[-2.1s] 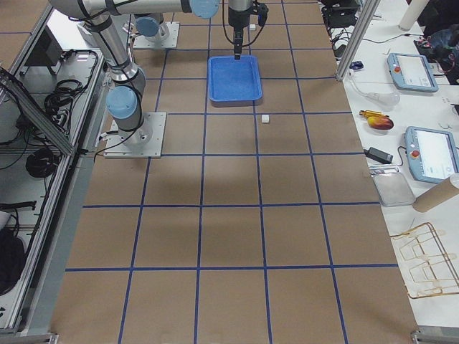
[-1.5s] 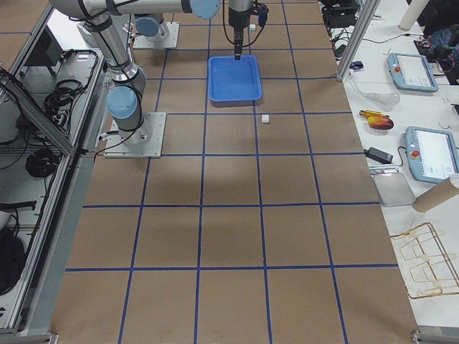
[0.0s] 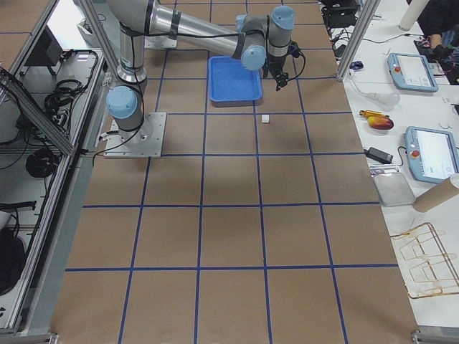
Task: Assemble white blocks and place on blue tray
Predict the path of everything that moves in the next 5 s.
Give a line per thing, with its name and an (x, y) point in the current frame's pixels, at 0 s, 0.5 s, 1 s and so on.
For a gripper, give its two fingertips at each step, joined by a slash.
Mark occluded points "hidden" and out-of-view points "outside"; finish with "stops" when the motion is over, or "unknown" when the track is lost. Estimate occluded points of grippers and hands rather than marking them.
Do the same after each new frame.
white block: hidden (252, 27) (252, 27) (252, 27) (252, 27) (252, 27) (252, 29) (252, 34) (251, 40) hidden hidden
right gripper: (278, 90)/(266, 77) (279, 108)/(261, 99) (276, 119)/(257, 113) (270, 124)/(257, 119) (266, 123)/(262, 115) (266, 122)/(264, 116) (265, 122)/(265, 116) (266, 120)/(266, 114) (266, 119)/(266, 113) (259, 112)/(259, 106) (245, 100)/(245, 94)
left gripper: outside (255, 13)/(255, 9) (255, 18)/(255, 14) (254, 24)/(254, 20) (253, 29)/(253, 24) (253, 30)/(253, 25) (252, 31)/(252, 27) (252, 37)/(252, 32) (251, 42)/(251, 38) (247, 49)/(247, 45) (238, 59)/(238, 55)

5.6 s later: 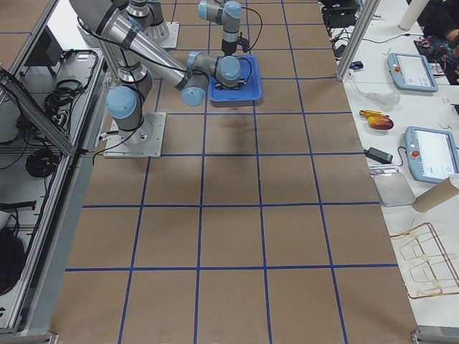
right gripper: (229, 85)/(229, 80) (229, 85)/(229, 79) (228, 83)/(228, 77) (228, 81)/(228, 76) (227, 81)/(227, 76) (227, 81)/(227, 76) (227, 81)/(227, 75) (227, 80)/(227, 75) (235, 76)/(234, 70) (247, 69)/(244, 64) (253, 64)/(251, 59)
left gripper: (228, 70)/(228, 67) (229, 68)/(229, 64) (231, 64)/(231, 61) (232, 61)/(232, 57) (230, 64)/(230, 60) (229, 65)/(229, 62) stops

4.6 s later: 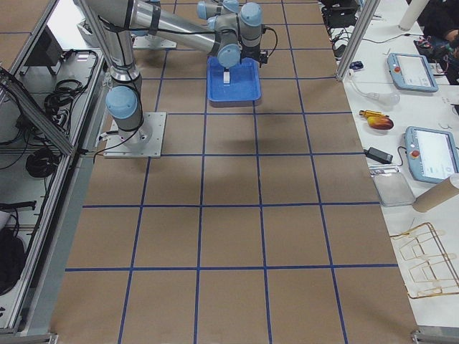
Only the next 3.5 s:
right gripper: (250, 67)/(247, 62) (254, 62)/(252, 57) (258, 57)/(256, 53) (262, 52)/(261, 49) (261, 55)/(260, 51) (260, 55)/(260, 52) (260, 52)/(259, 49) (255, 50)/(255, 47)

